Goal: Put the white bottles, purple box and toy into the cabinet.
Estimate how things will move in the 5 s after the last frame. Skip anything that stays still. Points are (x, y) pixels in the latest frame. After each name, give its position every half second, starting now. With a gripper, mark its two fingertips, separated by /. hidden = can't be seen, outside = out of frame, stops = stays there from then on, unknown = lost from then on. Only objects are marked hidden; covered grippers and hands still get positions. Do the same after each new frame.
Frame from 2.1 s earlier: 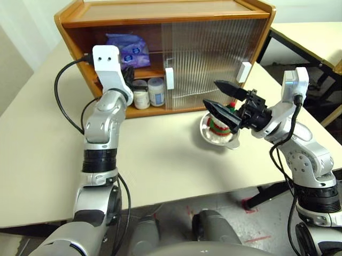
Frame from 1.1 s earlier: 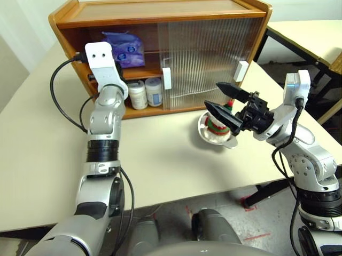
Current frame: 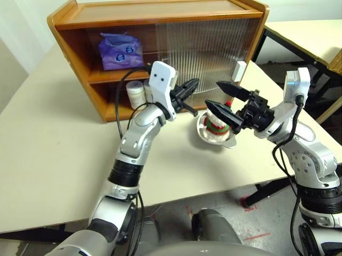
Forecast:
ribbed glass sliding door: (198, 65) (199, 66) (198, 66) (183, 66) (158, 68) (137, 70) (132, 70) (133, 70) (131, 70) (125, 71) (121, 72)
ribbed glass sliding door: (206, 64) (207, 65) (207, 65) (207, 65) (208, 65) (211, 65) (213, 66) (215, 66) (214, 65) (208, 64) (204, 63)
left gripper: (197, 78)/(199, 81) (181, 80)/(184, 82) (170, 77)/(173, 78) (155, 77)/(158, 78) (131, 80)/(134, 80) (111, 80)/(114, 80) (104, 80)/(107, 80) (108, 77)/(111, 78) (138, 66)/(154, 75) (151, 65)/(169, 80) (151, 70)/(166, 88)
right gripper: (205, 100)/(216, 82) (205, 103)/(216, 85) (205, 103)/(216, 84) (204, 101)/(215, 82) (203, 102)/(214, 82) (201, 103)/(211, 83) (197, 101)/(207, 82) (198, 101)/(207, 82) (203, 97)/(214, 79) (225, 89)/(236, 79) (248, 75)/(254, 71)

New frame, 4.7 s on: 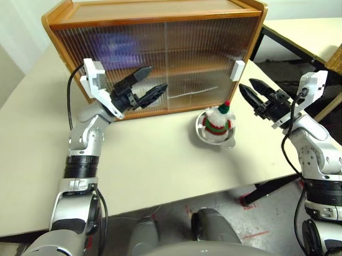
ribbed glass sliding door: (122, 71) (120, 72) (120, 72) (120, 72) (117, 73) (112, 75) (113, 74) (113, 73) (113, 71) (109, 73) (110, 73)
ribbed glass sliding door: (205, 63) (203, 63) (203, 63) (195, 64) (178, 66) (156, 68) (136, 71) (132, 71) (133, 70) (129, 71) (130, 71)
white plush toy in Christmas sweater: (217, 123) (216, 123) (216, 123) (215, 123) (213, 122) (210, 122) (210, 123) (211, 123) (213, 123) (210, 123) (211, 122)
left gripper: (152, 67)/(168, 84) (151, 72)/(165, 91) (148, 73)/(161, 92) (146, 73)/(161, 90) (145, 72)/(160, 89) (144, 71)/(160, 88) (143, 71)/(160, 88) (146, 73)/(162, 89) (156, 70)/(171, 87) (157, 70)/(171, 87) (153, 70)/(167, 87)
right gripper: (239, 84)/(249, 79) (254, 70)/(257, 66) (249, 67)/(251, 65) (232, 69)/(233, 67) (211, 70)/(213, 68) (190, 73)/(191, 70) (172, 75)/(173, 73) (177, 75)/(179, 73) (211, 80)/(218, 75) (216, 110)/(234, 100) (213, 130)/(230, 119)

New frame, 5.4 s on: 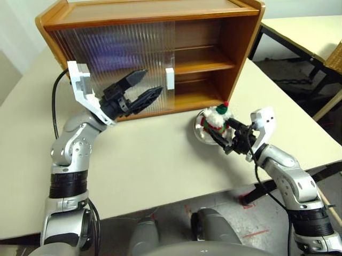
ribbed glass sliding door: (118, 71) (119, 71) (121, 71) (119, 71) (120, 71) (130, 70) (139, 69) (144, 69) (144, 68) (141, 68) (126, 70)
ribbed glass sliding door: (137, 69) (137, 69) (138, 69) (137, 69) (138, 69) (147, 68) (156, 67) (161, 67) (161, 67) (158, 67) (144, 68)
white plush toy in Christmas sweater: (216, 122) (220, 113) (224, 104) (227, 74) (222, 51) (216, 47) (218, 47) (223, 45) (222, 43) (220, 43) (207, 46)
steel bowl: (213, 127) (214, 126) (214, 125) (213, 124) (214, 124) (220, 125) (226, 127) (229, 127) (230, 127) (228, 127) (218, 125)
left gripper: (148, 70)/(162, 87) (148, 68)/(164, 85) (149, 67)/(165, 84) (150, 66)/(165, 83) (147, 71)/(163, 88) (138, 77)/(157, 93) (134, 79)/(154, 94) (132, 79)/(152, 94) (139, 81)/(158, 95) (146, 80)/(164, 96) (151, 79)/(167, 96)
right gripper: (207, 129)/(224, 119) (216, 116)/(229, 109) (225, 103)/(233, 99) (230, 71)/(237, 67) (224, 47)/(231, 43) (217, 41)/(225, 38) (218, 41)/(226, 37) (215, 46)/(235, 39) (214, 39)/(238, 35) (225, 28)/(251, 23) (242, 74)/(261, 64)

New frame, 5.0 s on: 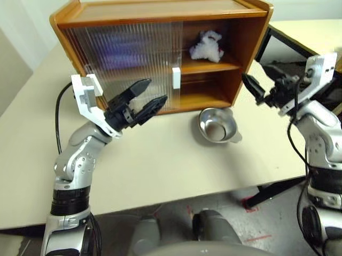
ribbed glass sliding door: (126, 70) (122, 71) (118, 71) (119, 71) (124, 70) (123, 70) (124, 70) (123, 70) (125, 70) (135, 69) (145, 68)
ribbed glass sliding door: (144, 68) (140, 69) (136, 69) (137, 69) (142, 68) (141, 68) (142, 68) (141, 68) (142, 68) (153, 67) (162, 67)
white plush toy in Christmas sweater: (207, 46) (204, 46) (200, 46) (201, 46) (205, 46) (204, 46) (205, 46) (204, 46) (206, 45) (216, 46) (226, 47)
steel bowl: (218, 125) (215, 125) (213, 124) (213, 124) (216, 125) (215, 125) (215, 122) (214, 97) (214, 90) (212, 85) (214, 86)
left gripper: (151, 79)/(167, 96) (151, 79)/(167, 95) (151, 78)/(166, 95) (149, 77)/(164, 93) (148, 76)/(164, 93) (148, 76)/(164, 93) (148, 77)/(164, 93) (150, 77)/(166, 94) (145, 78)/(161, 95) (137, 79)/(156, 97) (134, 81)/(153, 99)
right gripper: (242, 74)/(261, 64) (240, 105)/(250, 94) (238, 136)/(239, 124) (227, 141)/(229, 129) (227, 141)/(229, 127) (230, 137)/(231, 132) (232, 131)/(232, 128) (231, 107)/(231, 105) (229, 99)/(229, 97) (224, 94)/(226, 91) (226, 96)/(227, 93)

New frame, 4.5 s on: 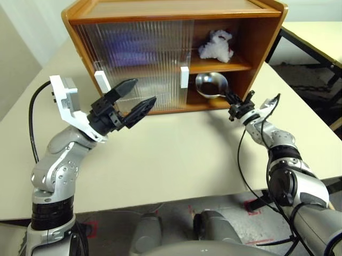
ribbed glass sliding door: (135, 69) (145, 68) (150, 67) (149, 67) (139, 68) (130, 69) (133, 69) (135, 69) (135, 69) (135, 69) (138, 69)
ribbed glass sliding door: (153, 67) (162, 67) (167, 67) (165, 67) (156, 67) (147, 68) (150, 68) (152, 68) (176, 66) (199, 65) (223, 65)
white plush toy in Christmas sweater: (216, 46) (226, 47) (231, 48) (228, 48) (219, 47) (211, 46) (214, 47) (216, 47) (216, 47) (216, 47) (220, 47)
steel bowl: (212, 85) (214, 86) (217, 87) (216, 87) (208, 87) (202, 86) (204, 87) (206, 87) (206, 87) (206, 87) (209, 87)
left gripper: (137, 79)/(156, 97) (134, 81)/(153, 99) (132, 81)/(151, 98) (135, 79)/(155, 96) (143, 77)/(161, 94) (145, 76)/(163, 94) (142, 77)/(160, 94) (140, 77)/(158, 93) (142, 77)/(160, 93) (145, 76)/(162, 92) (146, 75)/(164, 92)
right gripper: (224, 94)/(226, 91) (226, 96)/(227, 93) (225, 98)/(230, 91) (226, 102)/(234, 87) (225, 108)/(229, 98) (209, 110)/(211, 107) (188, 97)/(190, 95) (171, 83)/(173, 81) (198, 78)/(200, 77) (224, 73)/(227, 72) (248, 68)/(251, 67)

